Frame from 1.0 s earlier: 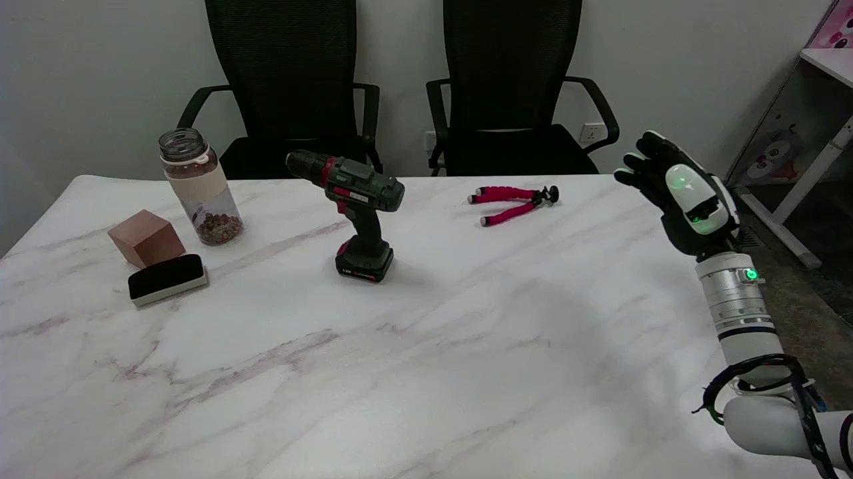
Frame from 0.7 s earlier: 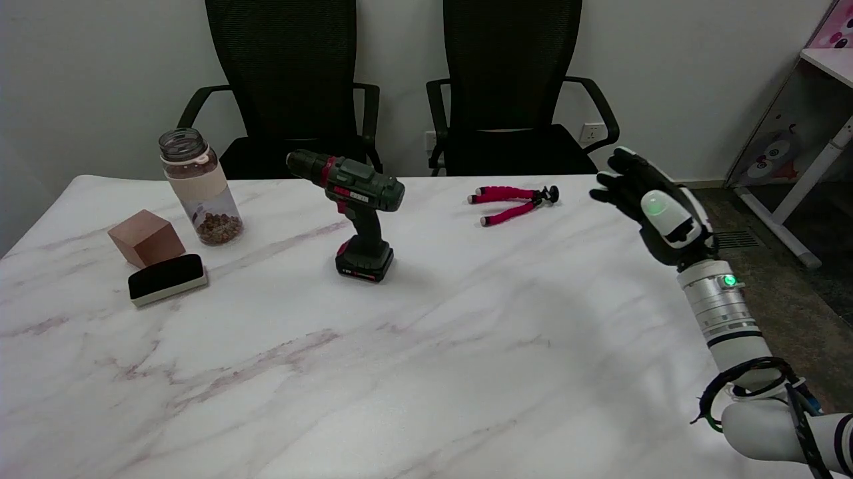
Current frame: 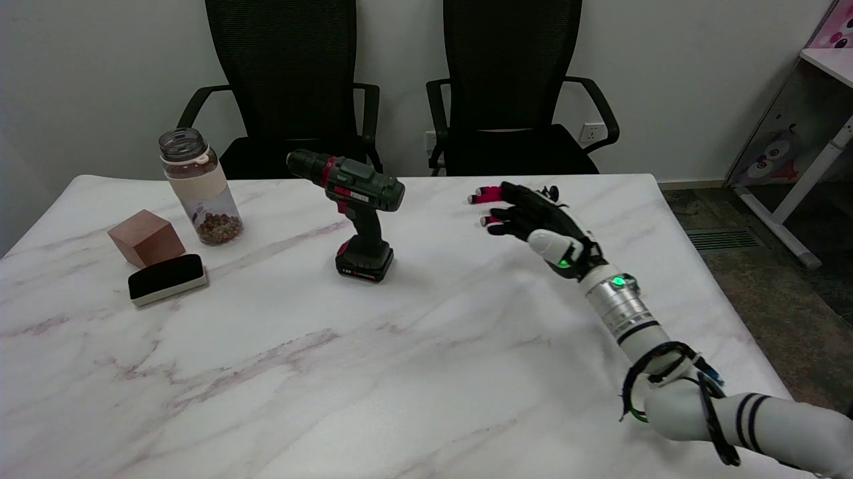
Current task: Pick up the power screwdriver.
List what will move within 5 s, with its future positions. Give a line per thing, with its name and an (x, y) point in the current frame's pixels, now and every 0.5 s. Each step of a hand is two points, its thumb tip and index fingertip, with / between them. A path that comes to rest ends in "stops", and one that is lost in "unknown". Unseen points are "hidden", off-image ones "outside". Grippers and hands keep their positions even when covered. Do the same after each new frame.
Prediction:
five-fingered robot hand: (532, 238)/(503, 186) (449, 241)/(437, 189) (397, 247)/(405, 182) (377, 248)/(388, 185) (356, 249)/(370, 188) (337, 249)/(353, 189) (328, 243)/(347, 187) (322, 234)/(345, 187) (327, 228)/(347, 187) (331, 225)/(352, 186) (335, 222)/(356, 185)

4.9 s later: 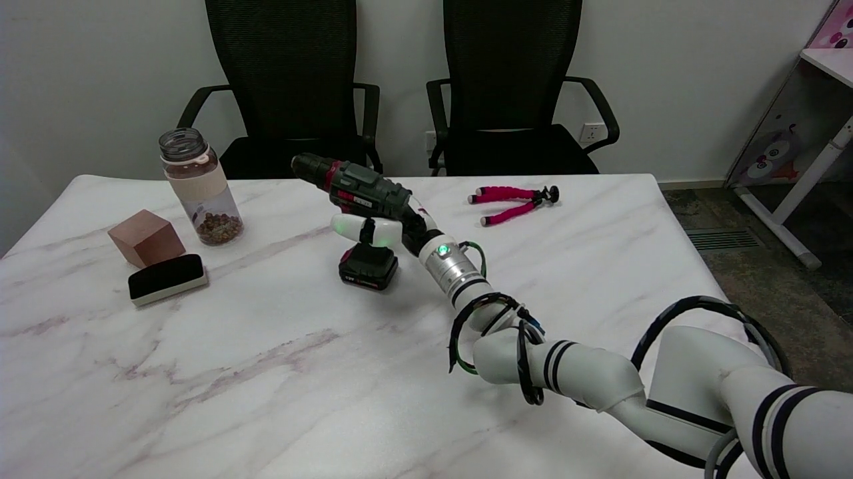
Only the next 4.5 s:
green and black power screwdriver: (361, 217) (360, 217) (360, 217) (360, 217) (360, 217) (360, 218) (361, 221) (359, 224) (348, 194) (356, 150)
five-fingered robot hand: (333, 222)/(355, 185) (340, 223)/(361, 184) (338, 225)/(363, 185) (338, 227)/(358, 191) (335, 228)/(352, 199) (331, 229)/(346, 206) (333, 229)/(340, 213) (333, 231)/(330, 221) (322, 203)/(315, 197) (331, 162)/(323, 155)

